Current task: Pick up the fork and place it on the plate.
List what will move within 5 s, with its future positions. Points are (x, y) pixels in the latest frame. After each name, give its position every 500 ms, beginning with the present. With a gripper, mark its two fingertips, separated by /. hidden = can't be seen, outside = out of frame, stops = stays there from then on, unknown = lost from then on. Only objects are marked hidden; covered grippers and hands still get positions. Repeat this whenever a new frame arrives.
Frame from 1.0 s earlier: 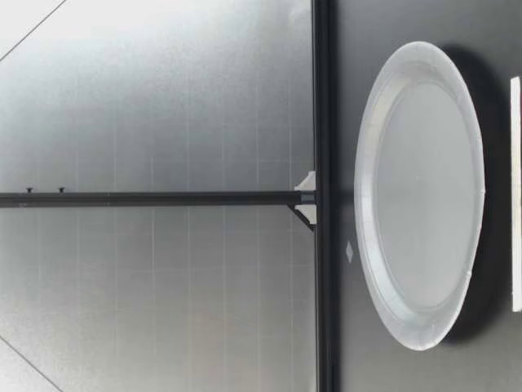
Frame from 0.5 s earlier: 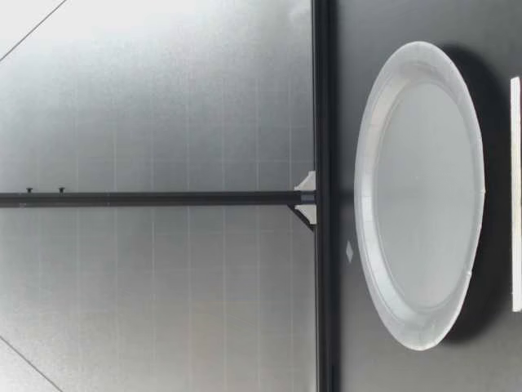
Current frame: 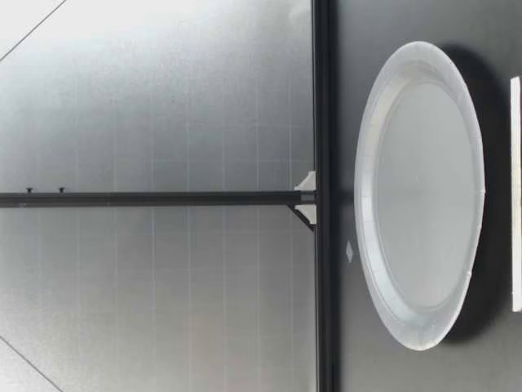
silver fork: hidden hidden hidden hidden hidden hidden hidden hidden (36, 204) (70, 193) (86, 189)
robot's left gripper: outside outside (424, 311)/outside (512, 322)/outside outside outside (394, 258)/(398, 262) (73, 278)/(65, 279) (34, 184)/(24, 185) (70, 172)/(61, 173) (84, 170)/(75, 171)
robot's right gripper: outside outside outside outside outside outside outside outside (106, 90)/outside (106, 104)/(7, 100) (124, 106)/(81, 107)

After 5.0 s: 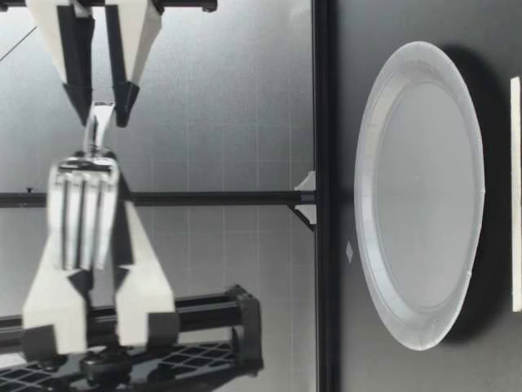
silver fork: (86, 189) (53, 154) (20, 118) (243, 52) (382, 36) (421, 21) (424, 21) (431, 25) (439, 29) stops
robot's left gripper: (84, 170)/(75, 171) (117, 176)/(17, 184) (156, 271)/(54, 290) (186, 311)/(139, 347) (206, 304)/(172, 341) (219, 301)/(196, 339) (235, 300)/(219, 337) (249, 308)/(239, 346) (238, 305)/(234, 347) (152, 333)/(136, 386) outside
robot's right gripper: (124, 106)/(81, 107) (117, 108)/(94, 109) (95, 66)/(79, 68) outside outside outside outside outside outside (149, 1)/(165, 20) outside

